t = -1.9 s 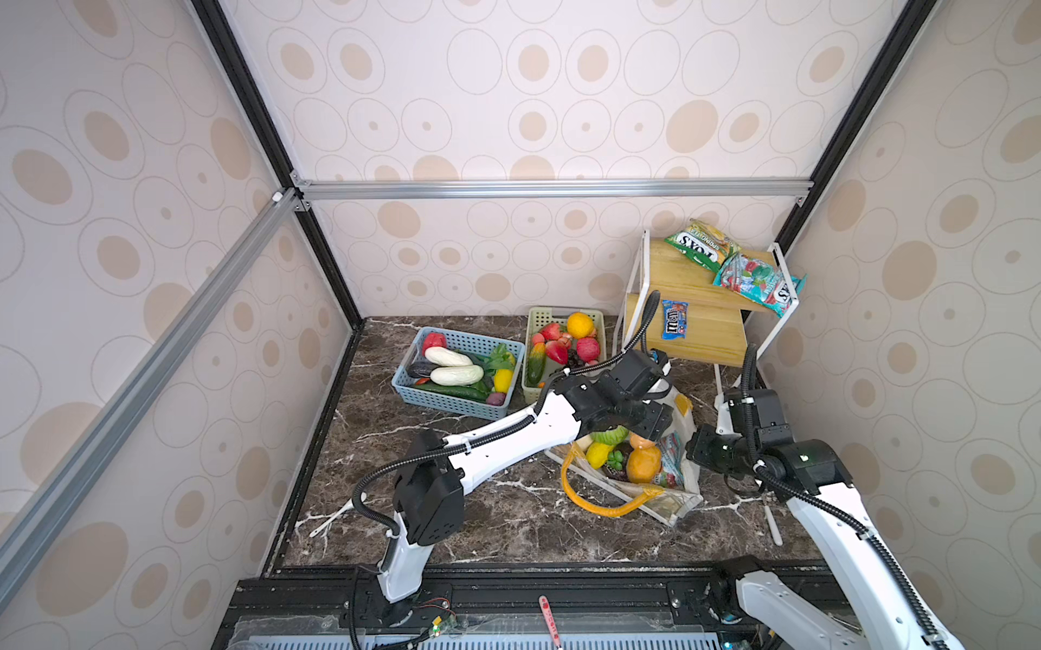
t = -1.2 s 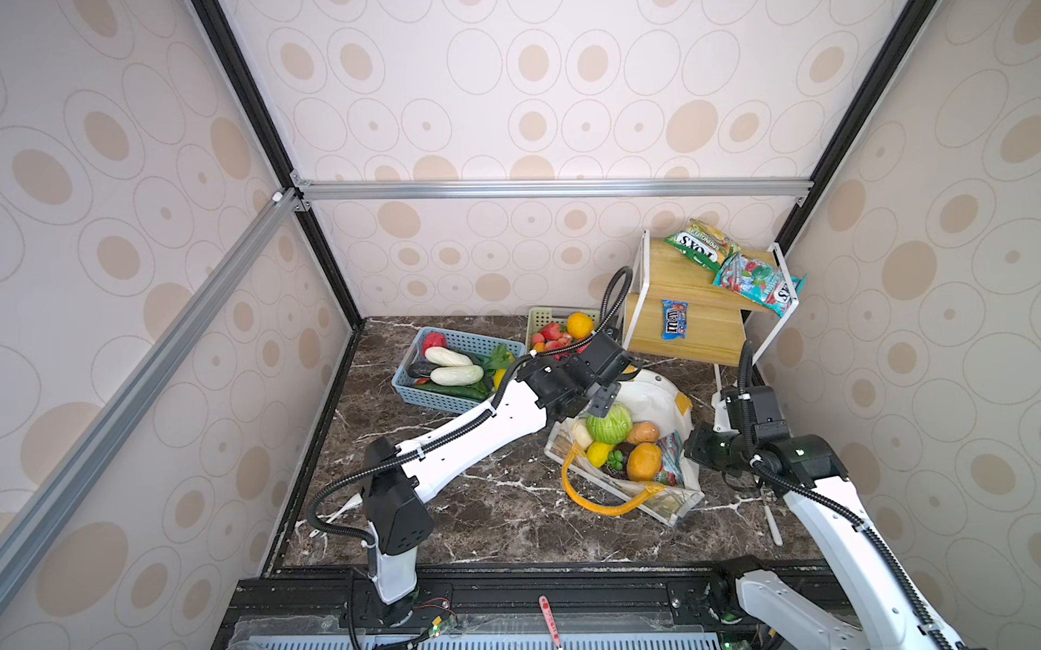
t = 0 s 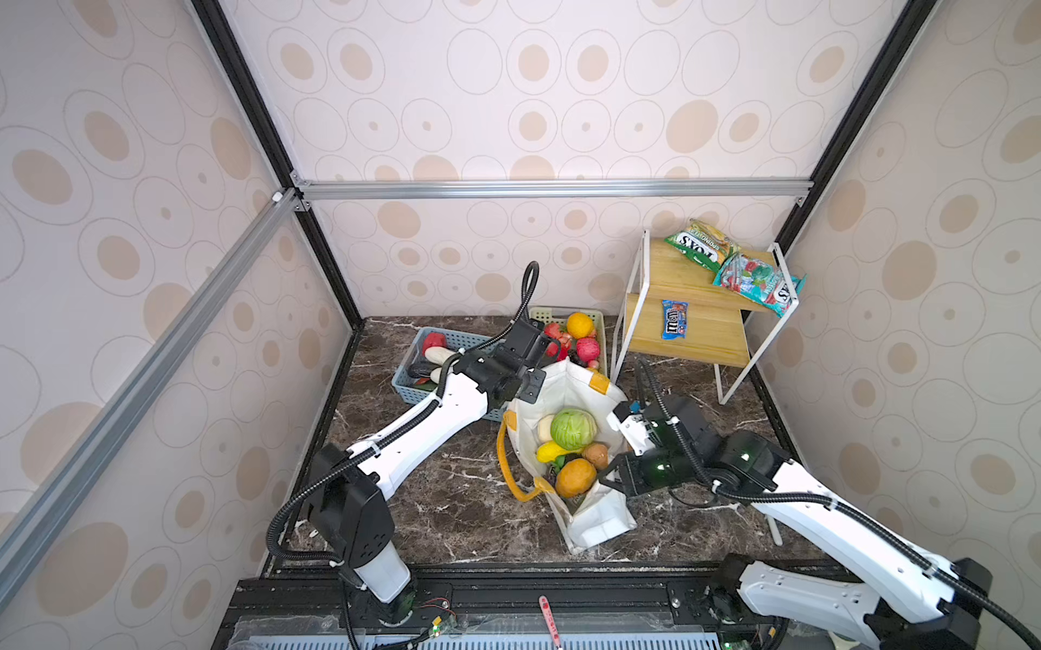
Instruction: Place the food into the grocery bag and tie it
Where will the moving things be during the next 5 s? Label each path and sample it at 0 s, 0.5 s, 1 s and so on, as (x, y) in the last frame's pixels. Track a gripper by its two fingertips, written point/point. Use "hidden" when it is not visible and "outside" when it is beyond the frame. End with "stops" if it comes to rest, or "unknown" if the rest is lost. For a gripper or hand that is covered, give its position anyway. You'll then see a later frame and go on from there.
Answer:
large orange fruit: (576, 478) (569, 478) (568, 478) (568, 478) (568, 478) (568, 478) (573, 476) (571, 476) (566, 476) (561, 476) (551, 477)
robot's left gripper: (518, 375)/(528, 378) (508, 358)/(539, 364) (462, 362)/(494, 357) (470, 456)/(493, 445) (485, 468)/(502, 457) (502, 468)/(509, 463) (499, 444)/(501, 443) (467, 414)/(468, 413) (451, 418)/(452, 417) (450, 412)/(452, 411) (455, 364)/(456, 363)
robot's right gripper: (600, 478)/(603, 477) (592, 469)/(608, 462) (647, 428)/(667, 432) (654, 427)/(673, 436) (645, 437)/(660, 445) (644, 443)/(658, 450) (637, 448)/(651, 457) (620, 451)/(634, 460) (608, 456)/(620, 464) (616, 460)/(618, 462) (653, 413)/(655, 413)

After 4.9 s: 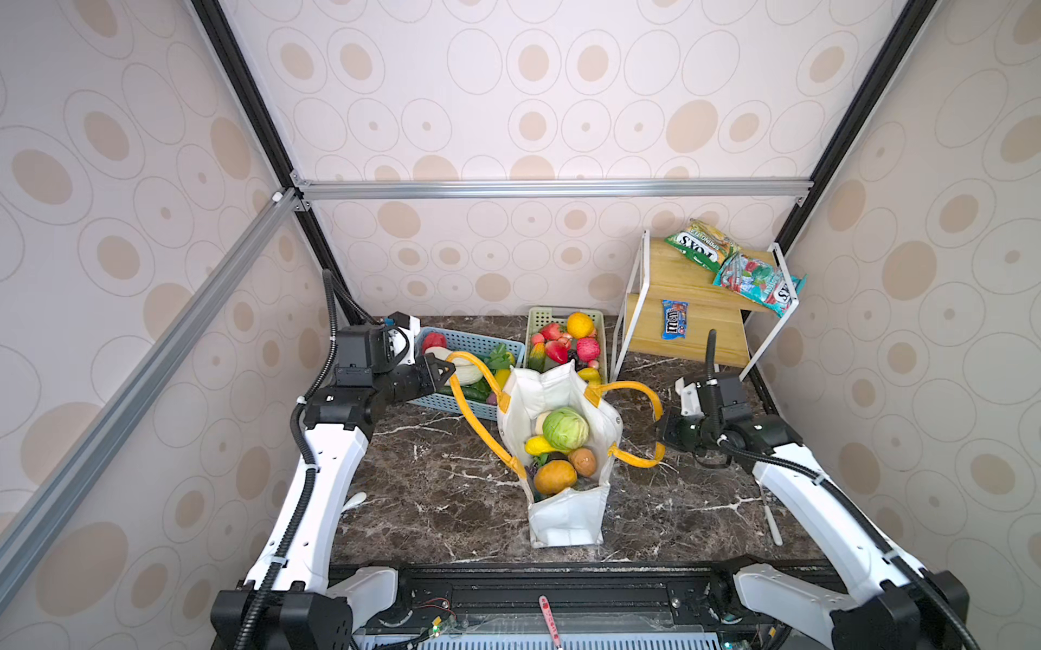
white grocery bag with yellow handles: (558, 450) (550, 447) (542, 451) (537, 453) (537, 455) (537, 455) (537, 453) (536, 453) (531, 455) (526, 454) (522, 451)
green cabbage: (564, 429) (553, 427) (549, 429) (544, 429) (543, 429) (543, 429) (544, 429) (544, 430) (535, 431) (529, 429) (528, 426)
large orange fruit: (555, 478) (535, 474) (533, 474) (530, 473) (530, 473) (530, 473) (530, 473) (529, 473) (526, 473) (521, 471) (518, 467)
brown potato: (582, 461) (563, 463) (561, 464) (559, 463) (558, 463) (558, 463) (558, 463) (558, 463) (555, 465) (550, 464) (544, 461)
yellow lemon: (538, 445) (525, 440) (524, 440) (520, 440) (519, 440) (519, 440) (519, 440) (519, 440) (518, 440) hidden hidden
robot's left gripper: (452, 369)/(453, 368) (483, 340)/(484, 339) (523, 339)/(528, 337) (519, 343)/(534, 337) (505, 357)/(527, 349) (520, 360)/(528, 357) stops
robot's right gripper: (650, 429)/(653, 430) (608, 380)/(610, 380) (525, 399)/(527, 398) (513, 389)/(515, 387) (511, 386)/(512, 385) (509, 387)/(510, 386) (550, 397)/(559, 388) (546, 409)/(553, 401) (507, 424)/(508, 405) (507, 437)/(502, 414) (479, 422)/(481, 405)

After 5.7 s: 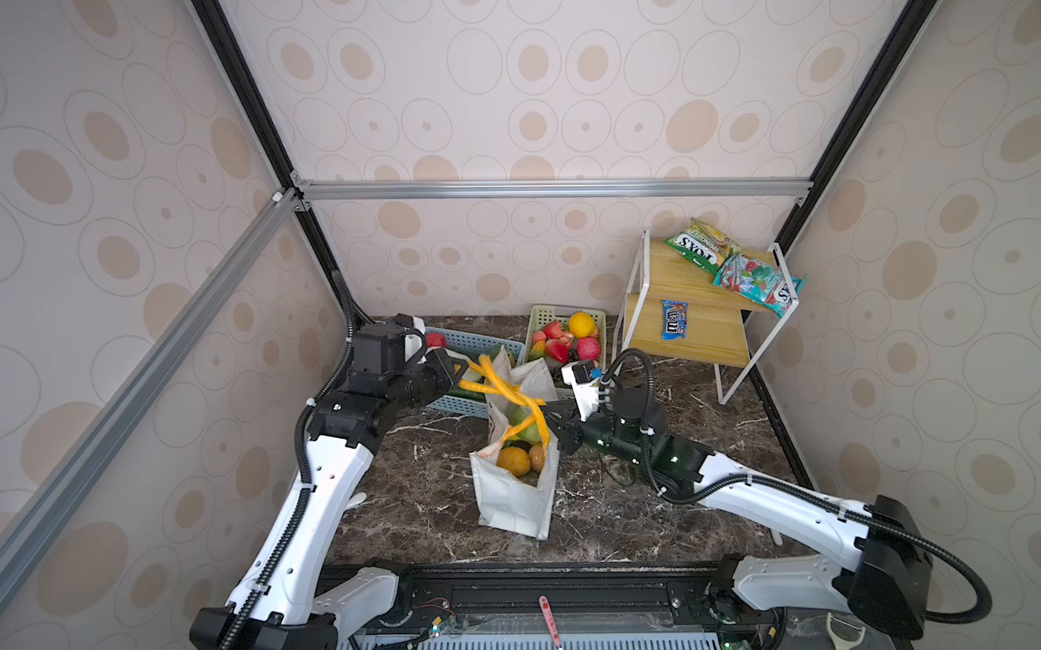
white grocery bag with yellow handles: (516, 445) (550, 457) stops
large orange fruit: (512, 461) (532, 474) hidden hidden hidden hidden hidden hidden hidden hidden hidden
robot's left gripper: (463, 366)/(464, 365) (462, 427)/(463, 426) (465, 433)/(471, 429) (445, 388)/(466, 377) (409, 368)/(448, 353) (387, 413)/(428, 405) (391, 409)/(431, 402) stops
robot's right gripper: (538, 406)/(539, 406) (615, 421)/(616, 421) (615, 437)/(615, 437) (613, 421)/(627, 422) (641, 400)/(669, 405) (665, 411)/(704, 414) (665, 407)/(705, 409) (661, 408)/(699, 409) stops

